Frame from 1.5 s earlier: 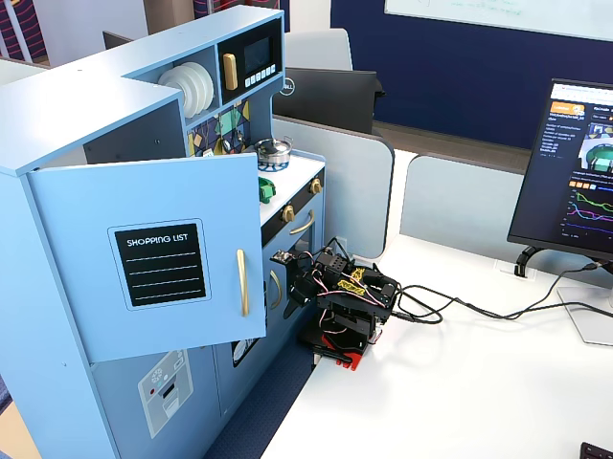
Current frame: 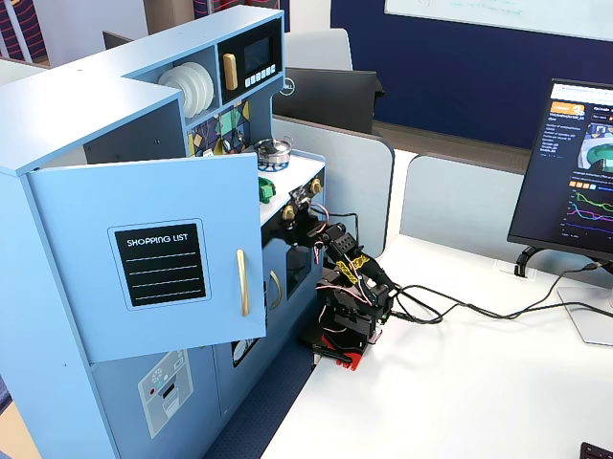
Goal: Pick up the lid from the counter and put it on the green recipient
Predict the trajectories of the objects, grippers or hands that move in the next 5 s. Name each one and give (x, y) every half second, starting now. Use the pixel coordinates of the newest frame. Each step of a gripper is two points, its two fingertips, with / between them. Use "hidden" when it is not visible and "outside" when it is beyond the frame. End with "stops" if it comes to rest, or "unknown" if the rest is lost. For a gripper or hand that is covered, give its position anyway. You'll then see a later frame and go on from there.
black robot gripper: (269, 235)/(276, 230) (267, 217)/(282, 209) (265, 198)/(289, 188) (258, 196)/(290, 183) (254, 198)/(288, 184) (249, 196)/(281, 183) (244, 195)/(273, 181) (239, 193)/(265, 179) (238, 191)/(259, 180) (238, 190)/(254, 181) (238, 188)/(249, 183)

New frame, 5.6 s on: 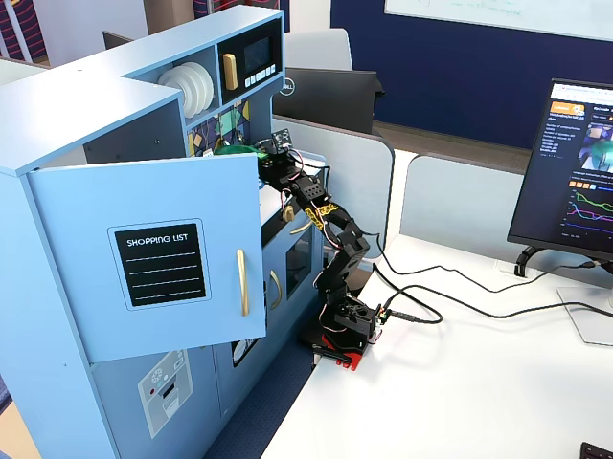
green lid: (238, 158) (211, 163) hidden hidden hidden hidden hidden hidden hidden hidden hidden
black robot gripper: (233, 161)/(244, 156) (215, 169)/(225, 163) (211, 177)/(221, 171) (210, 181)/(220, 175) (209, 184)/(219, 178) (209, 187)/(219, 181) (208, 188)/(221, 180) (206, 188)/(224, 177) (215, 193)/(233, 181) (229, 202)/(245, 190) (249, 246)/(259, 237)

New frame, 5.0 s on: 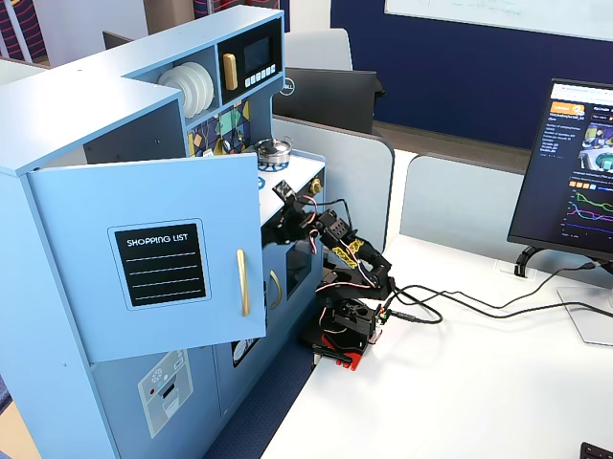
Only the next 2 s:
black robot gripper: (249, 246)/(259, 237) (276, 295)/(279, 293) (289, 313)/(291, 311) stops

